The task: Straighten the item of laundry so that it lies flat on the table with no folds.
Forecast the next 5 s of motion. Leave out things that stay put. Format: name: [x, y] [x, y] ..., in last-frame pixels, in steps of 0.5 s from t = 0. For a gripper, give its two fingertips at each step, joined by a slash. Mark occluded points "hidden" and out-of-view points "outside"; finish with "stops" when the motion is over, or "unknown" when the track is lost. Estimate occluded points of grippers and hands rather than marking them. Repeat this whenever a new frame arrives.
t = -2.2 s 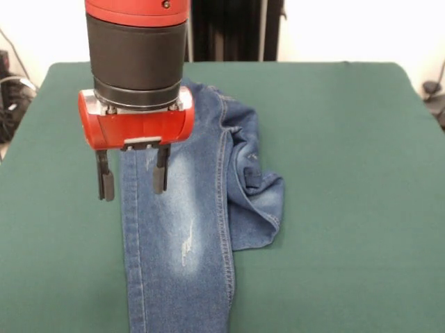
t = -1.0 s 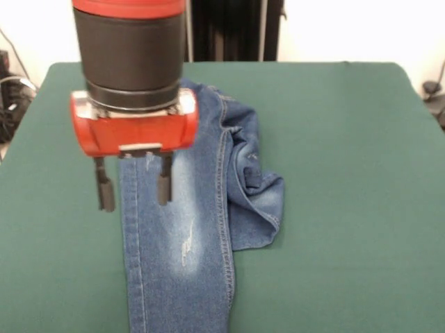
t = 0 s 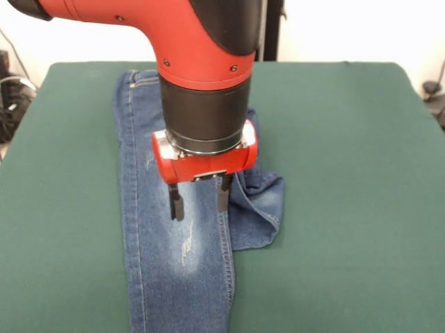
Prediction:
gripper: [220, 213]/[186, 220] [240, 203]/[207, 210] [253, 200]/[220, 207] [257, 233]/[224, 240] [282, 235]/[250, 243] [289, 204]/[256, 211] [263, 183]/[227, 187] [255, 175]/[220, 178] [260, 185]/[226, 187] [262, 219]/[231, 221] [260, 232]/[232, 235]

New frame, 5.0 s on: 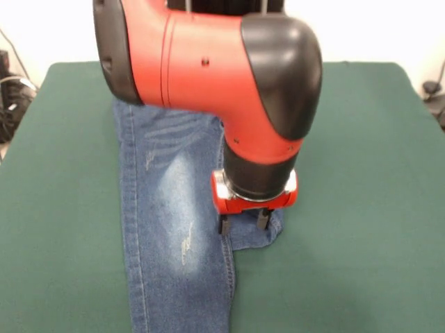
gripper: [260, 231]/[232, 234] [261, 232]/[232, 234] [273, 226]/[244, 228] [275, 224]/[245, 226] [282, 225]/[251, 227] [283, 225]/[253, 227] [287, 227]/[257, 229] [291, 233]/[262, 235] [276, 236]/[276, 236] [278, 233]/[278, 233] [287, 232]/[287, 232]

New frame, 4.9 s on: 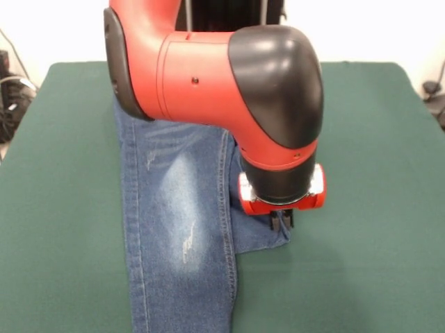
blue jeans: [190, 198] [191, 198] [192, 199] [195, 200] [203, 201] [212, 202] [217, 204] [220, 205] [225, 205] [231, 204] [238, 203]
gripper: [285, 231]/[285, 231] [291, 240]/[291, 240] [294, 243]/[294, 243] [304, 246]/[304, 246] [327, 247]/[327, 247] [355, 243]/[355, 243] [359, 250]/[359, 250] [362, 251]/[362, 251] [381, 248]/[381, 248] [396, 244]/[396, 244] [420, 232]/[420, 232]

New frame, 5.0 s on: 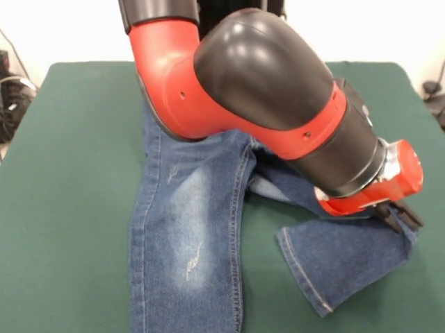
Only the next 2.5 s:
blue jeans: [238, 203] [246, 203] [250, 208] [248, 214] [248, 216] [246, 218]
gripper: [421, 231]/[421, 231] [438, 213]/[438, 213] [438, 234]/[438, 234] [413, 265]/[413, 265] [400, 266]/[400, 266] [384, 265]/[376, 268]

